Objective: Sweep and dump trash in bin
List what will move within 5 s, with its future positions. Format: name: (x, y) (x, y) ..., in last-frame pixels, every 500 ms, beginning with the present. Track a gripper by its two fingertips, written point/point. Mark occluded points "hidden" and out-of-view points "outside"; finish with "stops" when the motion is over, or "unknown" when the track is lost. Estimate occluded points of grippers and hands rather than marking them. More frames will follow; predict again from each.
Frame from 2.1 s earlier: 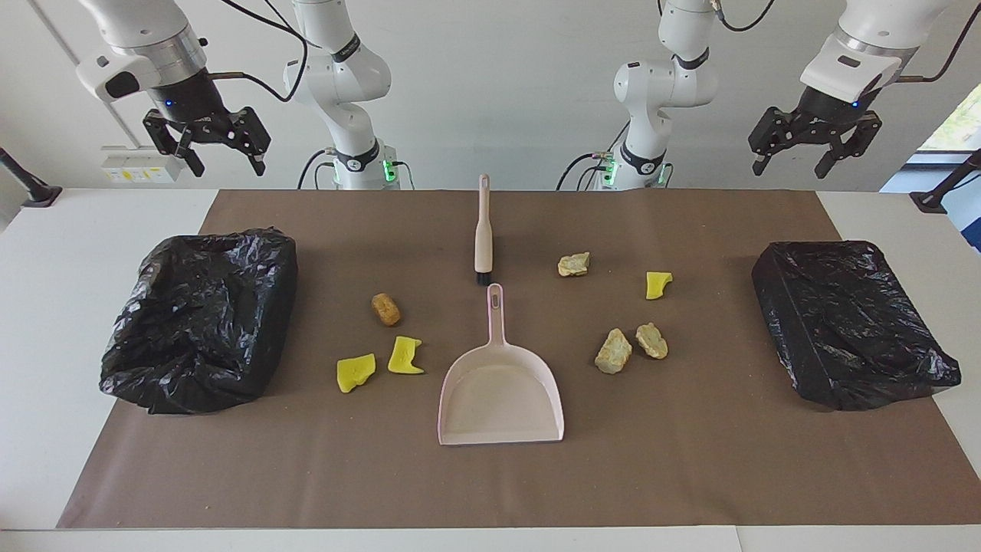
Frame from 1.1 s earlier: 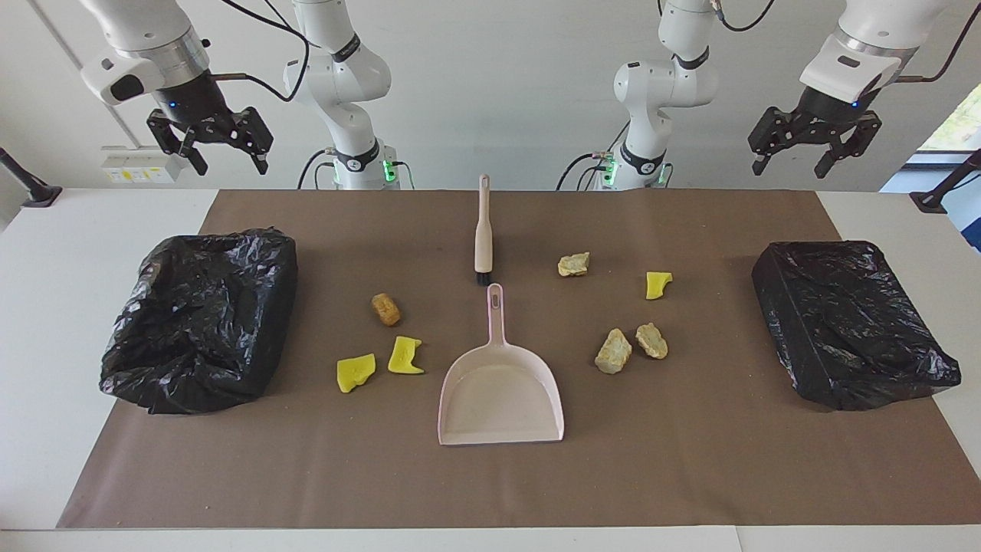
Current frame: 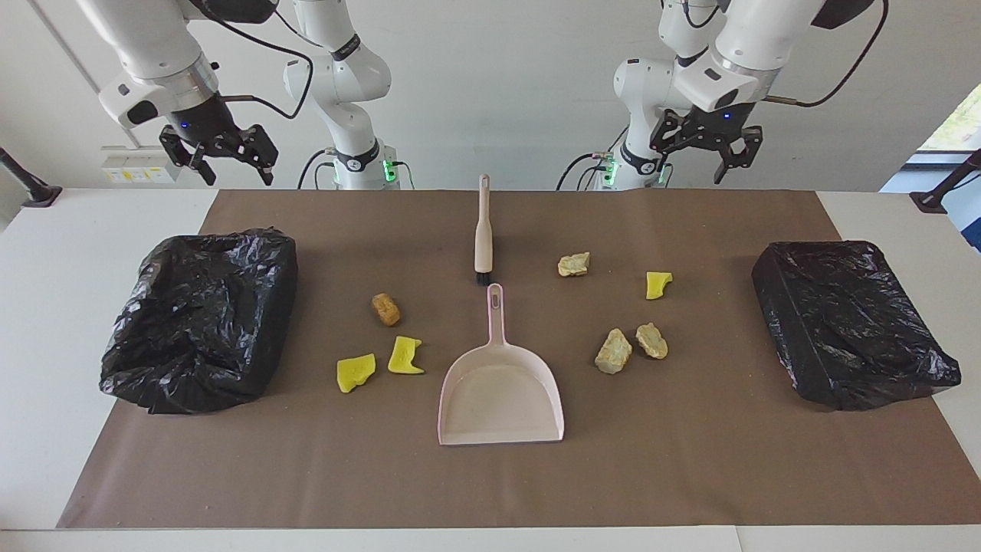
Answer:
pink dustpan: (500, 383) (500, 383) (500, 383) (500, 383) (500, 383) (500, 383) (500, 384) (491, 392) (473, 368) (468, 317) (494, 285)
hand brush with black bristles: (483, 235) (483, 235) (483, 235) (483, 235) (483, 235) hidden (515, 228) (539, 234) (592, 248) (653, 264) (697, 270)
robot's left gripper: (664, 170)/(718, 180) (575, 178)/(621, 185) (515, 181)/(556, 186) (475, 191)/(511, 193) (472, 197)/(496, 198) (480, 202)/(490, 202) (498, 192)/(507, 191) (527, 194)/(537, 192) (577, 207)/(588, 205) (636, 224)/(647, 221) (671, 234)/(681, 230)
robot's right gripper: (215, 181)/(268, 182) (246, 238)/(295, 238) (315, 299)/(363, 297) (373, 325)/(422, 321) (437, 329)/(483, 327) (464, 328)/(509, 326) (474, 328)/(512, 322) (472, 333)/(486, 331) (417, 320)/(431, 313) (412, 273)/(423, 263) (441, 258)/(448, 247)

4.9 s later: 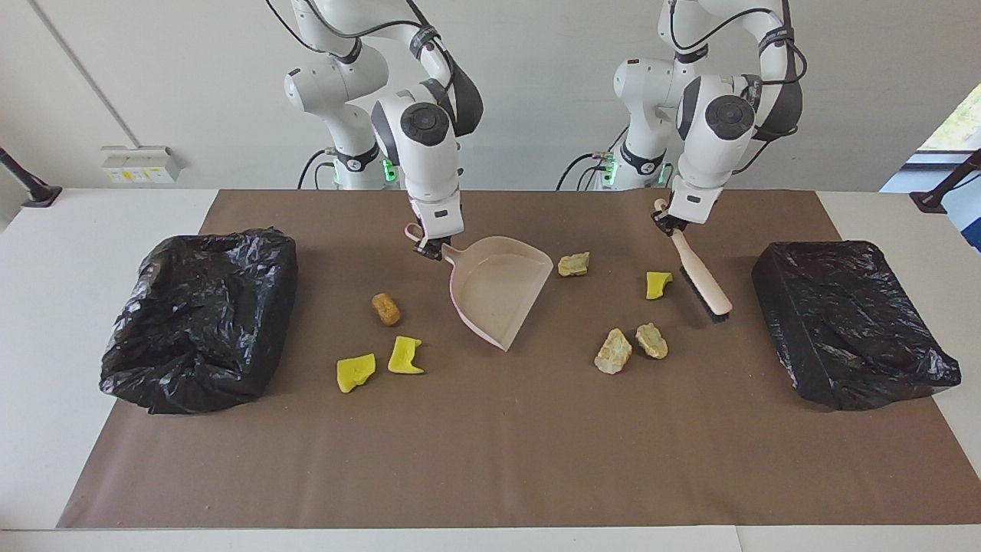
hand brush with black bristles: (697, 270) (693, 269) (643, 272) (589, 268) (549, 251) (523, 252) (559, 281) (631, 320) (681, 345) (651, 340) (577, 306)
small yellow sponge piece: (658, 284) (656, 284) (626, 289) (572, 283) (529, 268) (517, 264) stops
pale bread piece with orange crust: (573, 264) (573, 264) (573, 264) (563, 258) (555, 250) (542, 265) (547, 284) (553, 291) (553, 291) (553, 291) (546, 280)
pale bread piece with orange crust: (651, 340) (651, 340) (650, 340) (649, 339) (648, 339) (648, 339) (648, 339) (648, 339) (647, 339) (624, 331) (557, 304)
large beige chunk: (613, 351) (613, 351) (613, 351) (613, 351) (613, 351) (613, 351) (613, 351) (613, 351) (613, 351) (599, 349) (542, 328)
robot's left gripper: (669, 233)/(679, 229) (666, 232)/(676, 228) (624, 237)/(634, 235) (576, 231)/(586, 230) (537, 211)/(547, 211) (511, 210)/(521, 210) (523, 234)/(534, 233) (608, 276)/(619, 275) (677, 295)/(689, 295) (656, 297)/(668, 299) (586, 264)/(596, 268)

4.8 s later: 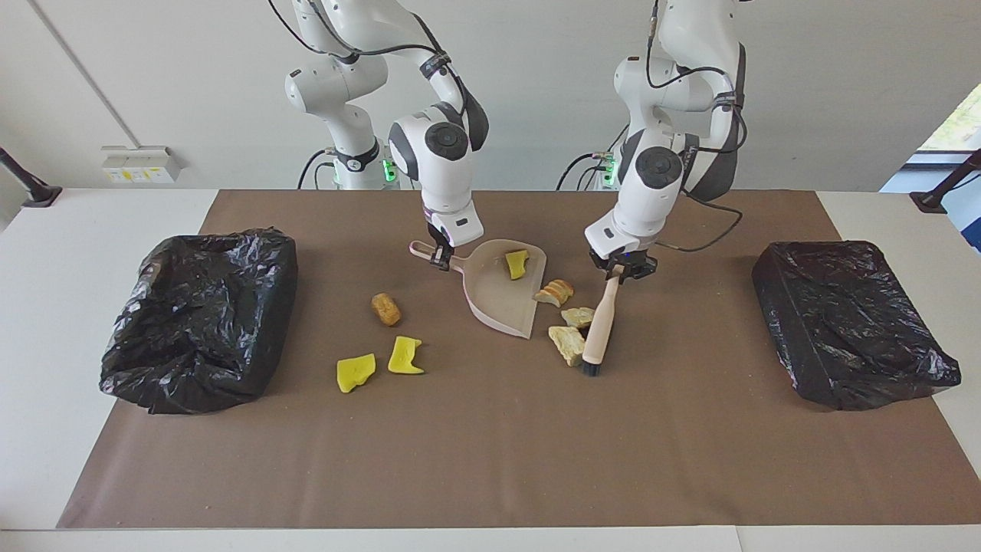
pink dustpan: (497, 284) (497, 284) (497, 284) (493, 282) (453, 280) (356, 280) (239, 272) (173, 263) (159, 263) (140, 261) (139, 253)
hand brush with black bristles: (601, 322) (538, 280) (532, 273) (559, 278) (575, 281) (548, 252) (518, 223) (508, 214) stops
small yellow sponge piece: (517, 264) (512, 259) (491, 265) (487, 264) (449, 258) (358, 254) (247, 245) (190, 241) (204, 251) (216, 261) (212, 264)
pale bread piece with orange crust: (553, 291) (532, 261) (512, 259) (509, 258) (477, 256) (392, 257) (284, 251) (225, 245) (233, 245) (246, 246) (247, 247)
pale bread piece with orange crust: (579, 317) (519, 282) (511, 281) (506, 279) (465, 279) (369, 280) (256, 273) (208, 269) (231, 287) (247, 302) (247, 302)
large beige chunk: (567, 343) (500, 303) (489, 298) (485, 296) (436, 294) (333, 293) (215, 284) (167, 279) (195, 287) (208, 294) (201, 297)
robot's left gripper: (611, 279)/(622, 282) (549, 240)/(559, 243) (540, 231)/(551, 234) (553, 234)/(564, 235) (572, 244)/(583, 243) (536, 214)/(546, 214) (506, 184)/(515, 183) (500, 182)/(511, 182) (498, 187)/(534, 187) (564, 207)/(609, 211) (660, 205)/(715, 210)
robot's right gripper: (445, 269)/(449, 259) (445, 269)/(449, 259) (445, 269)/(449, 258) (443, 267)/(447, 257) (408, 256)/(414, 246) (300, 243)/(312, 232) (162, 228)/(176, 218) (93, 221)/(105, 210) (80, 235)/(88, 222) (72, 240)/(76, 225) (38, 210)/(45, 196)

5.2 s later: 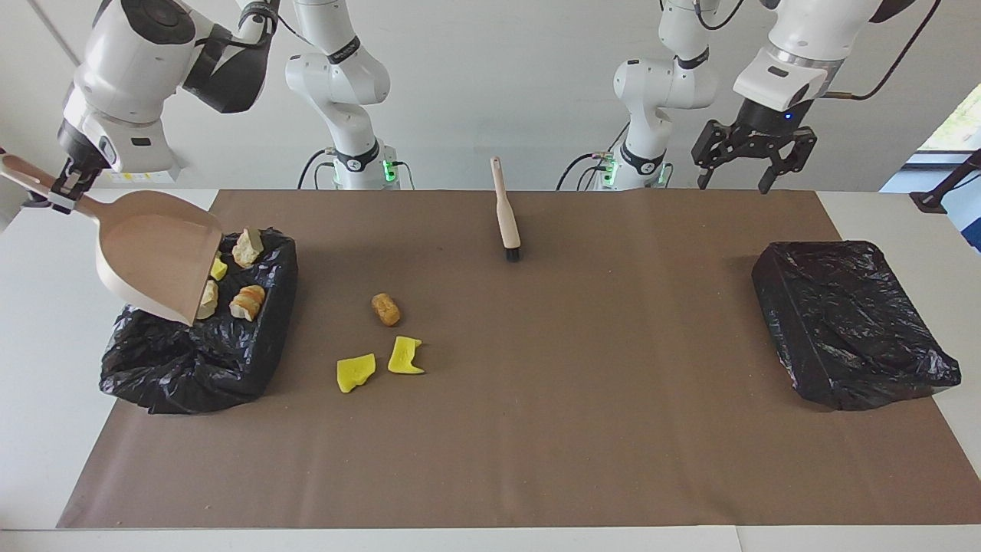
pink dustpan: (149, 248) (281, 295) (423, 335) (492, 347) (520, 356) stops
robot's left gripper: (702, 188)/(759, 191) (750, 176)/(808, 178) (770, 168)/(828, 169) (772, 167)/(830, 169) (771, 166)/(829, 168) (765, 167)/(824, 169) (718, 192)/(776, 198) (615, 239)/(668, 243) (527, 270)/(573, 271) (487, 282)/(527, 281) (498, 288)/(522, 287)
robot's right gripper: (62, 210)/(71, 196) (200, 254)/(212, 243) (371, 282)/(384, 275) (469, 293)/(483, 289) (503, 303)/(516, 301) (477, 289)/(516, 284) (443, 214)/(486, 211) (453, 180)/(492, 173) (468, 181)/(503, 173) (480, 190)/(513, 183) (478, 189)/(511, 183)

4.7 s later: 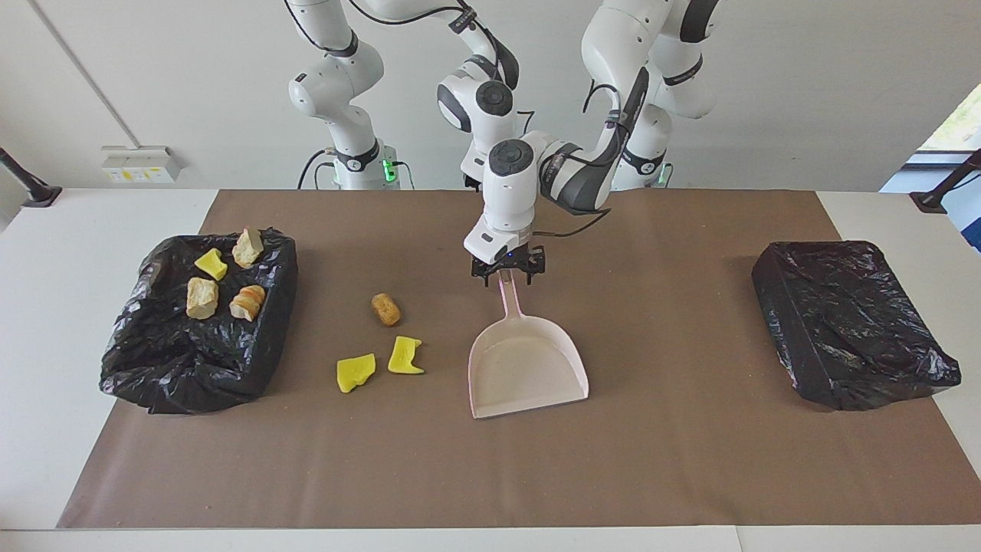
pink dustpan: (524, 357) (524, 359) (531, 368) (517, 367) (503, 359) (496, 346) (487, 330) (484, 318) stops
hand brush with black bristles: hidden hidden (495, 213) (469, 209) (423, 211) (367, 266) (327, 332) (362, 349) (425, 330) (440, 306) (385, 284)
brown nugget: (386, 308) (386, 308) (386, 308) (386, 308) (386, 308) (386, 308) (386, 308) (387, 308) (425, 295) (420, 284) (397, 257)
yellow sponge wedge: (356, 371) (356, 371) (356, 371) (356, 371) (356, 371) (356, 371) (356, 371) (383, 357) (440, 330) (469, 317) (471, 318)
L-shaped yellow sponge piece: (405, 356) (405, 356) (405, 356) (405, 356) (405, 356) (405, 356) (405, 356) (413, 351) (462, 327) (488, 315) (491, 315)
robot's left gripper: (488, 284)/(527, 282) (505, 291)/(519, 290) (523, 299)/(537, 299) (532, 293)/(546, 297) (547, 293)/(558, 301) (555, 294)/(564, 304) (551, 288)/(558, 299) (549, 277)/(555, 288) stops
robot's right gripper: (479, 190)/(512, 184) (480, 188)/(507, 183) (485, 184)/(495, 182) (467, 173)/(477, 172) (416, 169)/(427, 169) (374, 214)/(386, 214) (315, 290)/(328, 290) (337, 309)/(349, 307) (408, 288)/(419, 285) (429, 260)/(440, 256) (358, 231)/(370, 229)

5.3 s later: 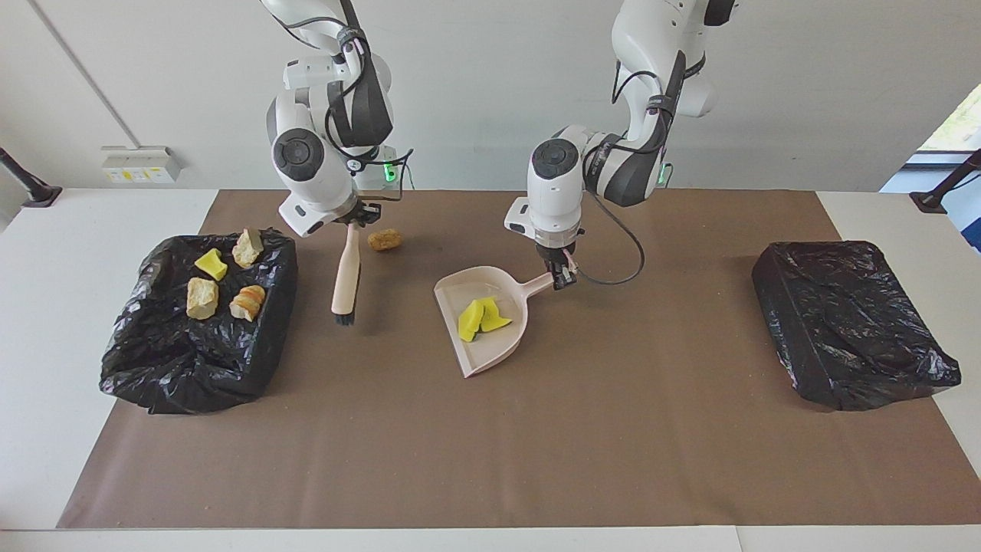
pink dustpan: (487, 314) (491, 314) (492, 307) (490, 286) (489, 279) stops
hand brush with black bristles: (346, 271) (338, 237) (368, 214) (389, 219) (390, 219) (383, 206) (386, 222) (384, 250) (347, 236) (334, 217) (328, 216)
brown nugget: (385, 239) (380, 233) (383, 233) (383, 230) (380, 232) (380, 233) (386, 240) (351, 254) (336, 252) stops
yellow sponge wedge: (471, 319) (474, 319) (473, 310) (471, 288) (469, 280) stops
L-shaped yellow sponge piece: (492, 316) (495, 316) (495, 309) (492, 289) (489, 282) stops
robot's left gripper: (552, 277)/(558, 288) (558, 280)/(563, 291) (561, 280)/(565, 291) (558, 266)/(561, 277) (556, 259)/(558, 270) stops
robot's right gripper: (351, 223)/(363, 224) (358, 192)/(369, 196) (394, 172)/(403, 177) (413, 182)/(422, 187) (412, 178)/(422, 183) (411, 167)/(419, 174) (416, 186)/(424, 192) (423, 212)/(432, 218) (367, 190)/(377, 195) (354, 171)/(363, 177) (357, 183)/(366, 188)

